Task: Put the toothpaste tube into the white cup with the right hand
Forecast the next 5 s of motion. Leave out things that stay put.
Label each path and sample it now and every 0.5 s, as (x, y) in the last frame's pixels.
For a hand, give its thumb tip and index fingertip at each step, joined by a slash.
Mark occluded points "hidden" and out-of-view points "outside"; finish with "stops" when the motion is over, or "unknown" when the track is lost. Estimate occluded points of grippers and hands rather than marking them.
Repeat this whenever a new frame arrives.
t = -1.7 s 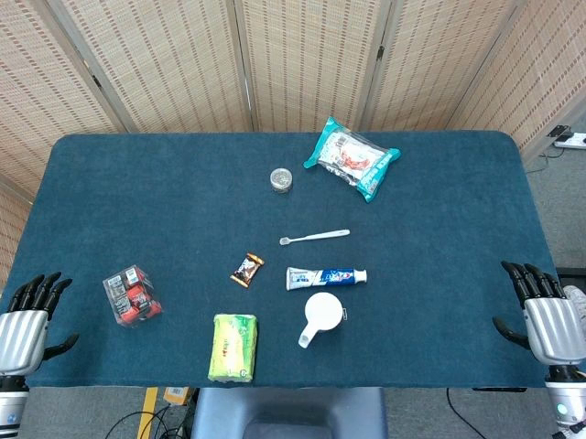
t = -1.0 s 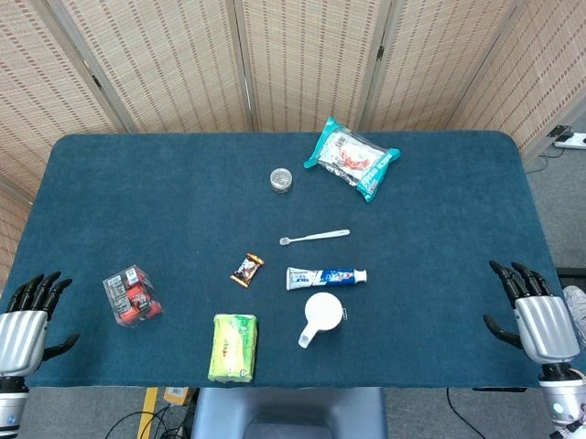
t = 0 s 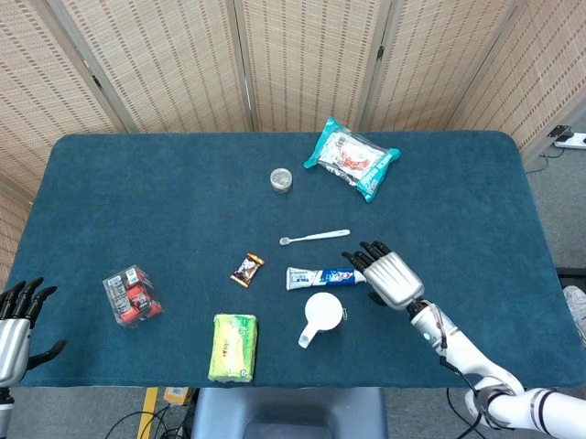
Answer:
blue and white toothpaste tube: (325, 277) (325, 277) (328, 276) (341, 269) (351, 268) (351, 268) (350, 267) (352, 261) (348, 259) (321, 280) (309, 293)
right robot hand: (370, 294)/(342, 253) (352, 287)/(331, 258) (340, 280)/(326, 261) (356, 274)/(339, 250) (360, 279)/(336, 245) (342, 275)/(326, 255) (339, 274)/(324, 256) (342, 269)/(330, 250) (340, 267)/(332, 245) (316, 286)/(309, 261) (306, 299)/(299, 274)

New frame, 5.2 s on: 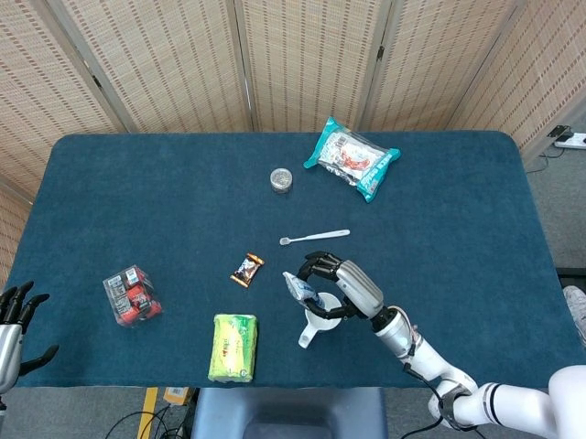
blue and white toothpaste tube: (308, 294) (312, 300) (317, 305) (326, 308) (331, 308) stops
left robot hand: (58, 346)/(49, 295) (60, 346)/(52, 296) (62, 346)/(55, 296) (65, 344)/(59, 294) (69, 343)/(62, 294) (66, 345)/(59, 294) (59, 347)/(50, 296) (53, 348)/(44, 299) (49, 351)/(40, 301) stops
right robot hand: (306, 301)/(299, 276) (313, 309)/(307, 283) (320, 314)/(309, 286) (337, 296)/(324, 268) (349, 265)/(337, 240) (335, 249)/(324, 229) (319, 248)/(306, 232) (317, 245)/(304, 226) (315, 243)/(302, 226) (316, 245)/(303, 230) (318, 247)/(306, 232)

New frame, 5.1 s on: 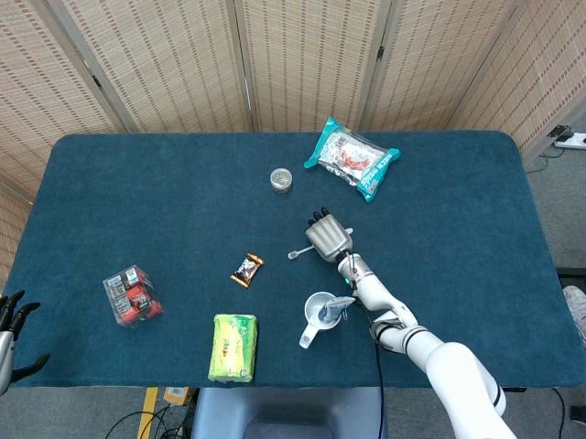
white toothbrush: (320, 243) (320, 244) (317, 237) (317, 258) (322, 280) (322, 294) (322, 298) (317, 314) (317, 322) stops
left robot hand: (49, 354)/(40, 304) (48, 355)/(38, 305) (52, 351)/(44, 301) (57, 350)/(50, 299) (61, 350)/(54, 299) (62, 350)/(56, 299) (64, 350)/(57, 300) (65, 351)/(60, 300) (69, 348)/(64, 297) (79, 342)/(75, 292) (92, 337)/(88, 287)
right robot hand: (319, 247)/(307, 232) (319, 248)/(308, 233) (316, 241)/(310, 230) (315, 259)/(310, 247) (319, 280)/(311, 266) (321, 293)/(311, 278) (324, 293)/(313, 280) (331, 292)/(318, 280) (350, 281)/(336, 265) (403, 274)/(391, 248) (461, 293)/(453, 251)

